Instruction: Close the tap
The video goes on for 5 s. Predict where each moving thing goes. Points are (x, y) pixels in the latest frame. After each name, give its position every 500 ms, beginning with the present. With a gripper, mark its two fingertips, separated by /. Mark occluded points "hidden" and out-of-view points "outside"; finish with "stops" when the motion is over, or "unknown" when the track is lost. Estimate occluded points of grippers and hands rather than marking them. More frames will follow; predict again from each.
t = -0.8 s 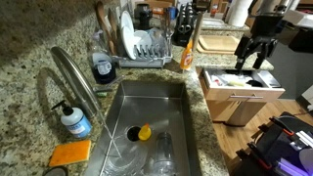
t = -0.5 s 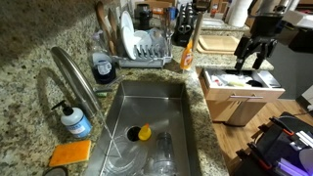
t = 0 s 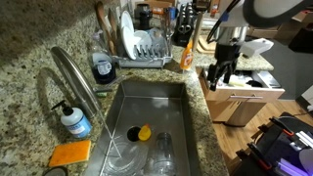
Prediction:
gripper: (225, 82)/(213, 89) (191, 88)/(183, 101) (183, 86)/(177, 99) (158, 87)/(157, 102) (149, 87)/(149, 102) (144, 83)/(144, 97) (126, 89)/(126, 103) (123, 89)/(123, 104) (119, 88)/(119, 102) (114, 85)/(115, 100) (109, 85)/(108, 100)

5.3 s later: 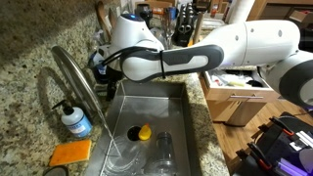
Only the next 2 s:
gripper: (110, 85)/(108, 99) (114, 89)/(113, 102) (111, 88)/(111, 102) (109, 92)/(109, 99) (110, 93)/(110, 95)

